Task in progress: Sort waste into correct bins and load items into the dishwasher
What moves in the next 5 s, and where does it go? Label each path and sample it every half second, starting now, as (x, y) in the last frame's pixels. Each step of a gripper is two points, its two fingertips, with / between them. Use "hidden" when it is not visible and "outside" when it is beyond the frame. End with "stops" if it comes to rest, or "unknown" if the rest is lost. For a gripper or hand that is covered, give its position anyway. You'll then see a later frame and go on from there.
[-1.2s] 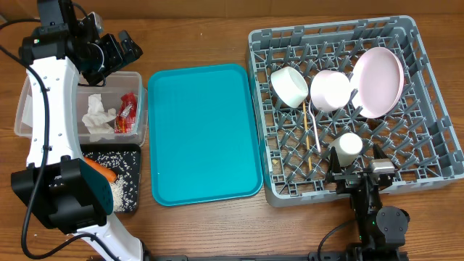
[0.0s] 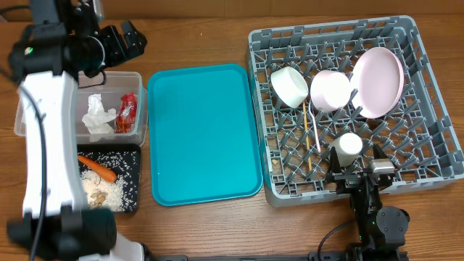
robot's left gripper: (112, 56)/(144, 39) (101, 51)/(147, 46) (110, 115)/(156, 113) (121, 134)/(160, 131) (127, 120)/(161, 123) (129, 132)/(161, 135) (128, 145)/(158, 145) (126, 155)/(161, 152) (127, 152)/(167, 156) stops

